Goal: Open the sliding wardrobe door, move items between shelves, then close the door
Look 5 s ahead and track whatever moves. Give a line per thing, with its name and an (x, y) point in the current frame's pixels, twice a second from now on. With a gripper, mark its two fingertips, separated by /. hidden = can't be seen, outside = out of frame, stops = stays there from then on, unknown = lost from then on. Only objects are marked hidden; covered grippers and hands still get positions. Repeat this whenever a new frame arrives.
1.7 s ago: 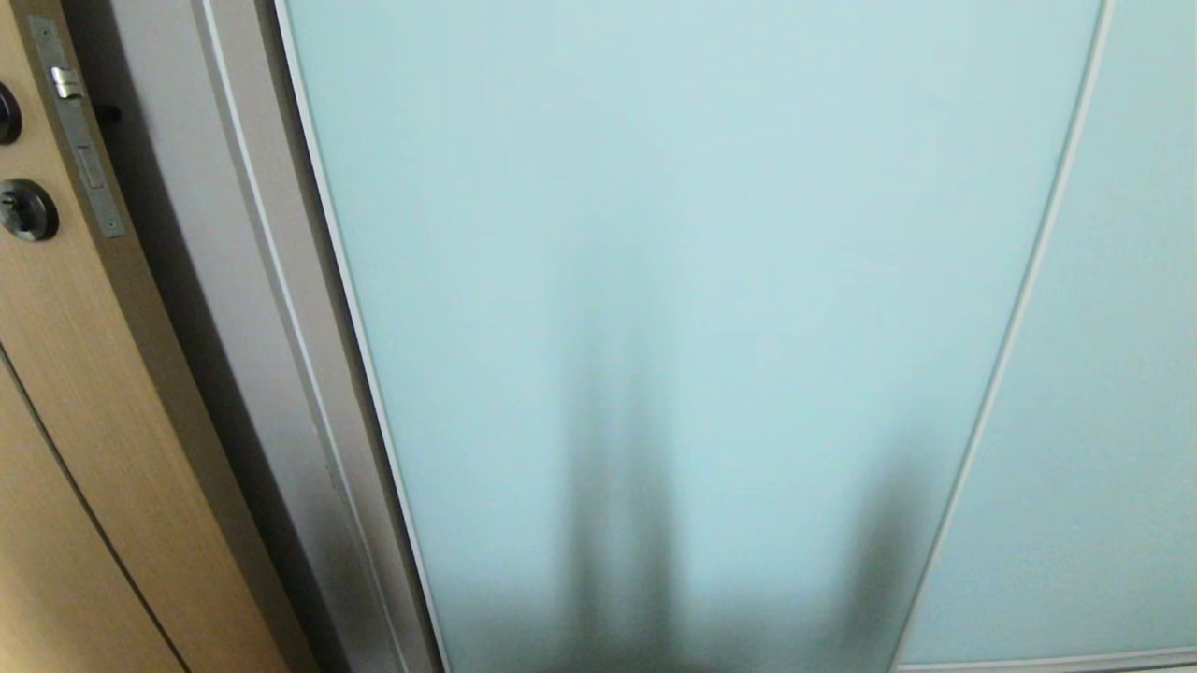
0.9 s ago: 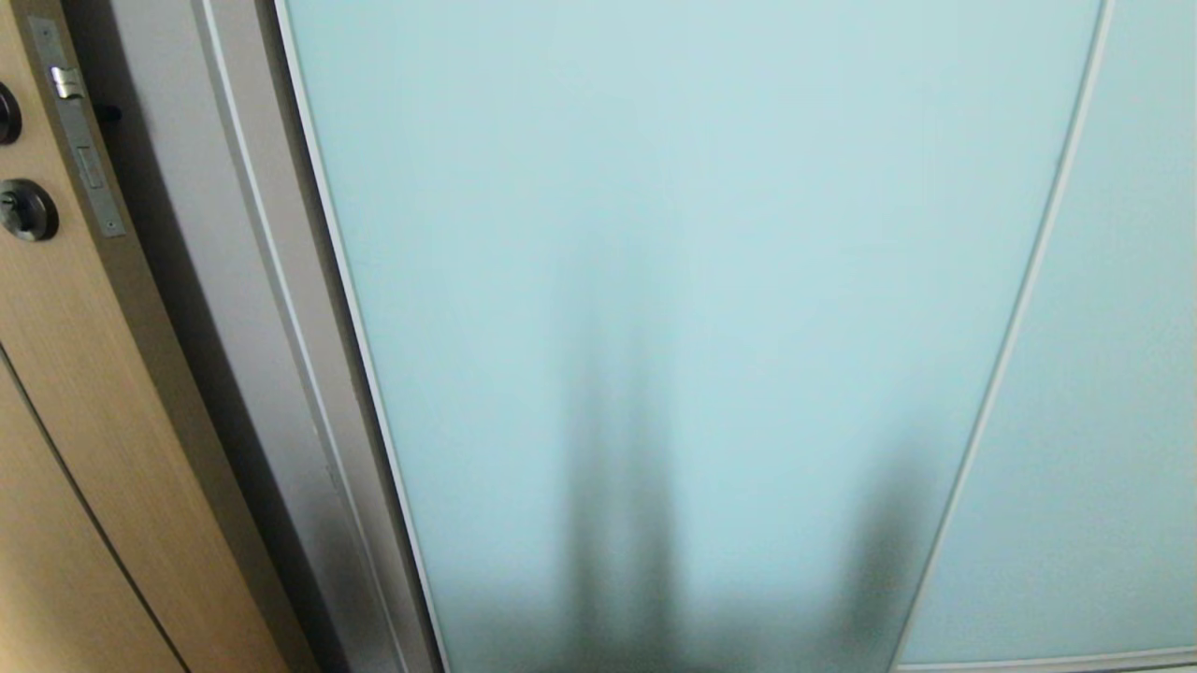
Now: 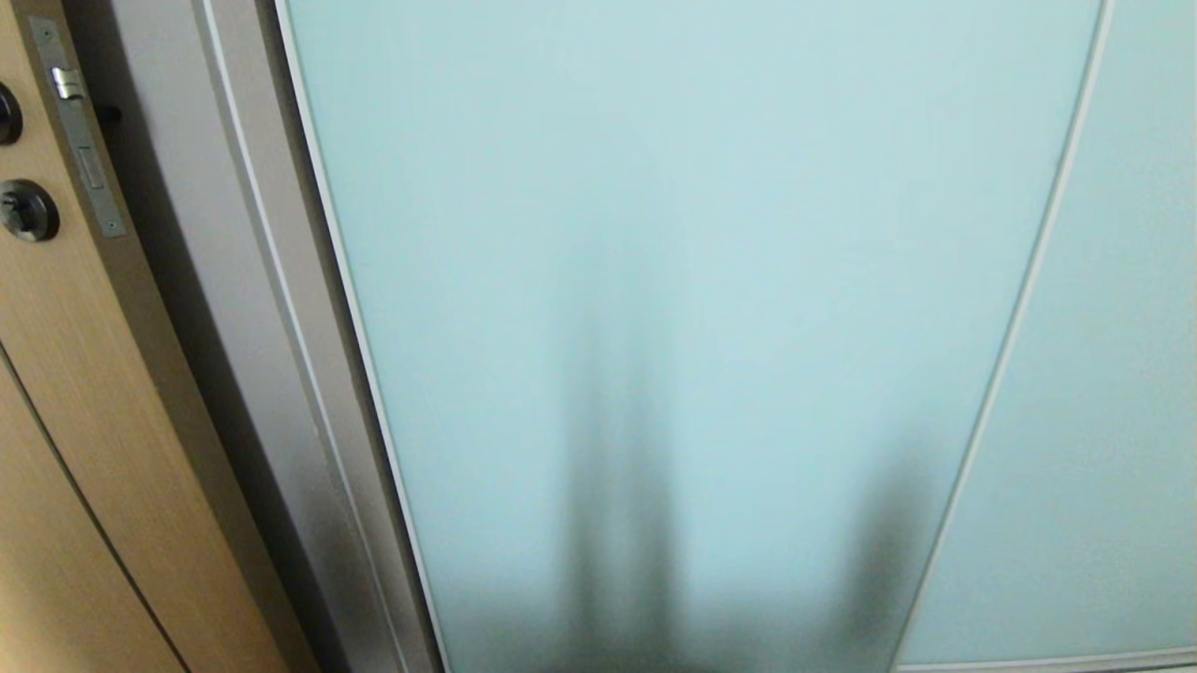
light blue sliding wardrobe door: (685, 308) (685, 308) (685, 308) (685, 308) (685, 308) (685, 308) (685, 308) (685, 308) (686, 308) (699, 308) (746, 309)
robot's left gripper: outside outside outside (111, 153)/(113, 153) (185, 174)/(187, 174) (243, 201)/(245, 200) (274, 215)/(275, 215) (296, 227)/(297, 227) (311, 229)/(313, 229) (345, 234)/(347, 234) (391, 231)/(392, 231)

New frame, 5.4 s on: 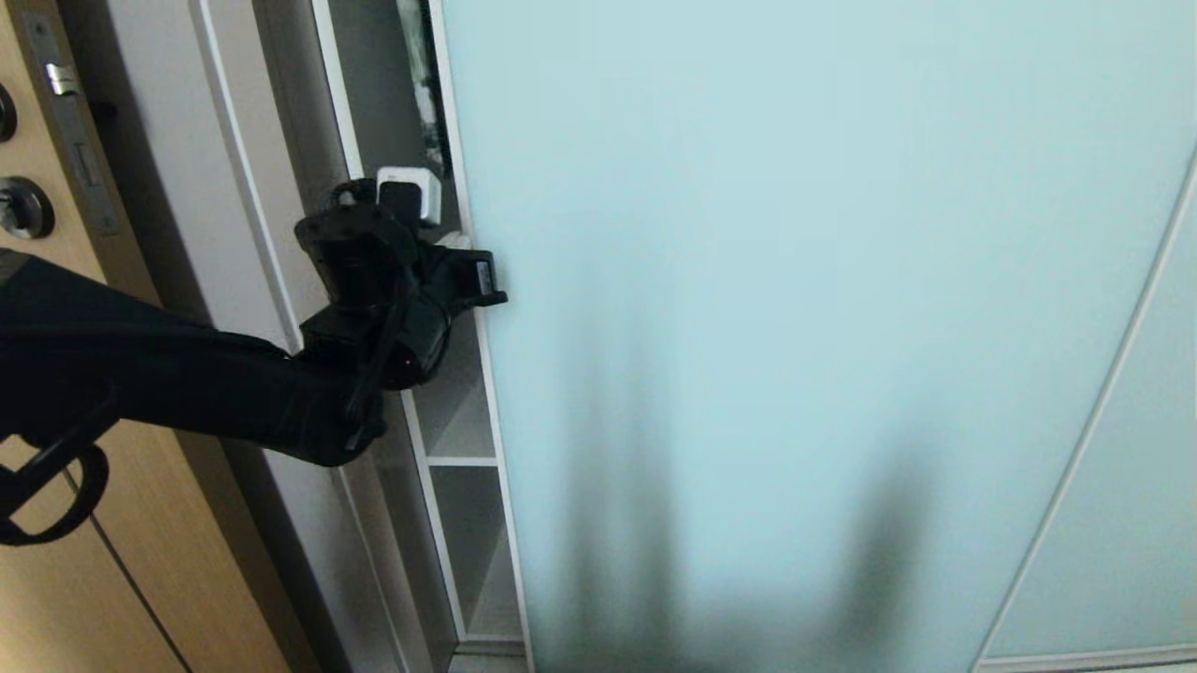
light blue sliding wardrobe door: (808, 312) (880, 320) (915, 326) (942, 331) (969, 336) (985, 338) (1001, 340) (1013, 341) (1024, 342) (1032, 343) (1036, 344)
robot's left gripper: (460, 236)/(462, 236) (557, 242)/(559, 242) (513, 206)/(514, 206) (291, 176)/(292, 176) outside outside outside outside stops

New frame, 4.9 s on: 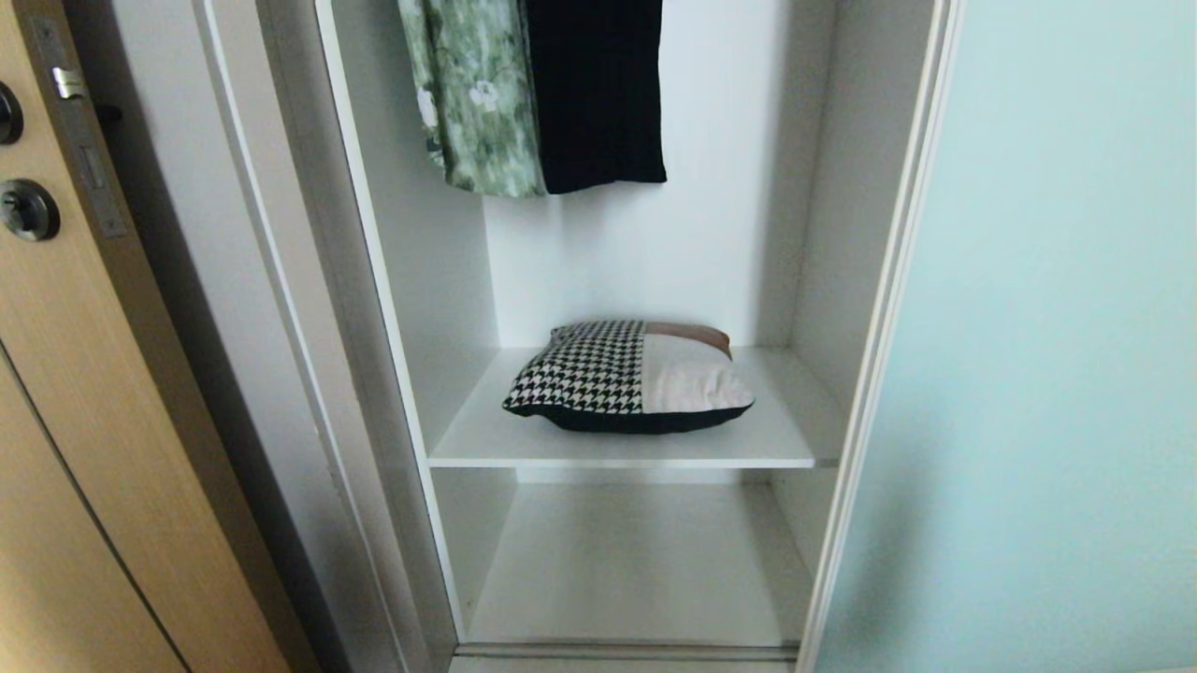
light blue sliding wardrobe door: (1036, 344) (1038, 344) (1038, 344) (1038, 344) (1038, 344) (1038, 344) (1039, 344) (1047, 346) (1062, 351) (1078, 357) (1083, 359)
robot's right gripper: outside outside (995, 234)/(996, 234) (902, 256)/(903, 257) (883, 257)/(884, 257) (898, 258)/(899, 258) (914, 256)/(916, 257) (938, 257)/(940, 257) (954, 254)/(955, 254) (983, 257)/(984, 258) (1084, 384)/(1085, 384)

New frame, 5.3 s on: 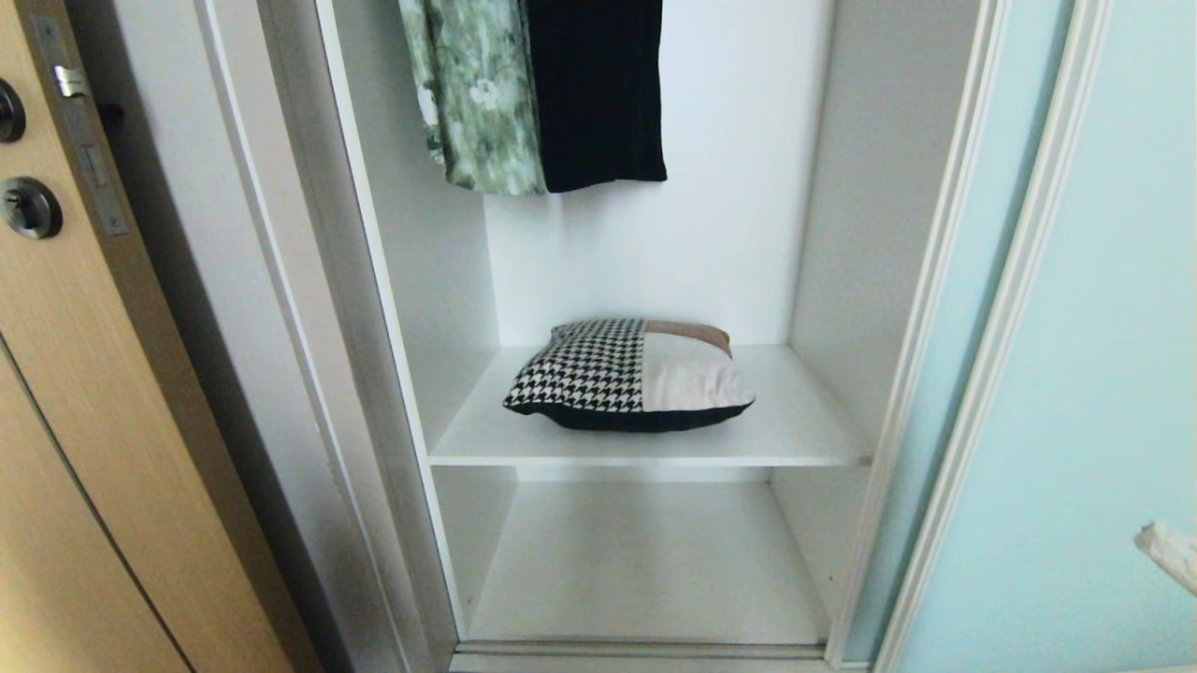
robot's right gripper: (1155, 512)/(1156, 512) outside outside outside outside outside outside outside outside (875, 343)/(876, 343) (754, 412)/(755, 412)

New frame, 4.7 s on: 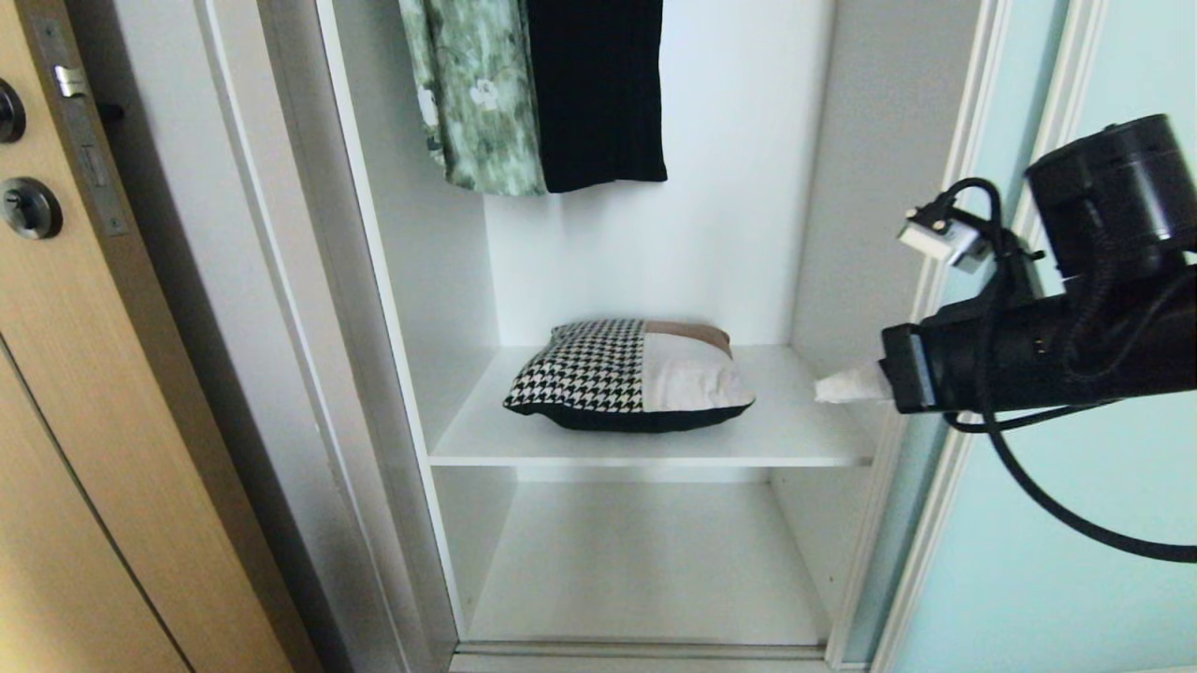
houndstooth patchwork cushion: (630, 376) (630, 376) (630, 376) (630, 376) (630, 376) (630, 376) (630, 376) (630, 376) (630, 376) (634, 378) (656, 386)
robot's left gripper: outside outside outside outside (45, 422)/(47, 422) (282, 386)/(283, 386) (353, 409)/(354, 409) (364, 424)/(365, 423) (377, 426)/(378, 425) (408, 431)/(409, 430) (472, 425)/(474, 424)
robot's right gripper: (818, 375)/(820, 375) (738, 423)/(740, 423) (716, 400)/(748, 412) (710, 396)/(758, 416) (706, 384)/(755, 406) (698, 371)/(746, 392) (699, 374)/(745, 395) (709, 373)/(754, 393) (715, 372)/(747, 385) (735, 388)/(738, 390) (767, 389)/(770, 390)

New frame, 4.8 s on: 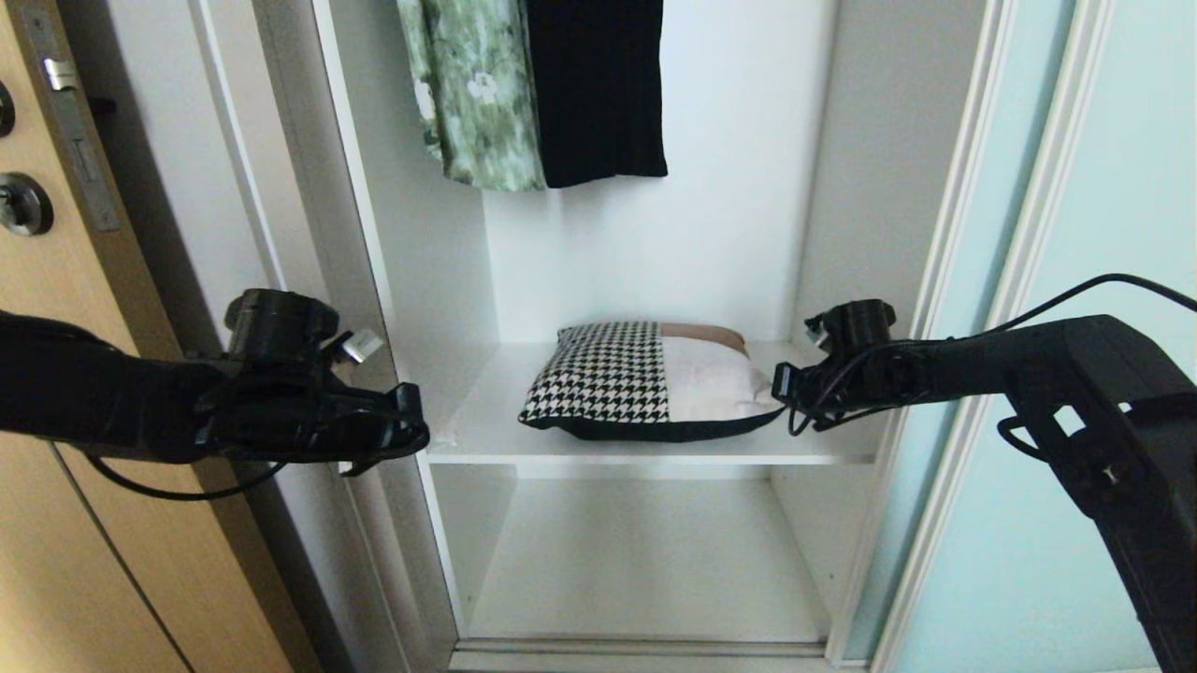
houndstooth patchwork cushion: (653, 385) (660, 387) (660, 387) (661, 387) (663, 387) (664, 387) (672, 402) (681, 419) (674, 487) (669, 560) (684, 605)
robot's left gripper: (448, 431)/(449, 431) (486, 424)/(510, 412) (499, 433)/(541, 418) (521, 420)/(567, 407) (540, 418)/(567, 411) (555, 402)/(557, 401) (556, 407)/(557, 407) (543, 393)/(545, 393) (502, 381)/(504, 380) (472, 419)/(473, 419) (479, 476)/(481, 476)
robot's right gripper: (757, 392)/(760, 393) (770, 385)/(773, 387) (770, 386)/(773, 388) (774, 387)/(777, 389) (775, 391)/(778, 392) (773, 394)/(776, 396) (775, 394)/(777, 396) (790, 395)/(793, 397) (818, 402)/(821, 405) (861, 429)/(864, 432) (878, 485)/(881, 487)

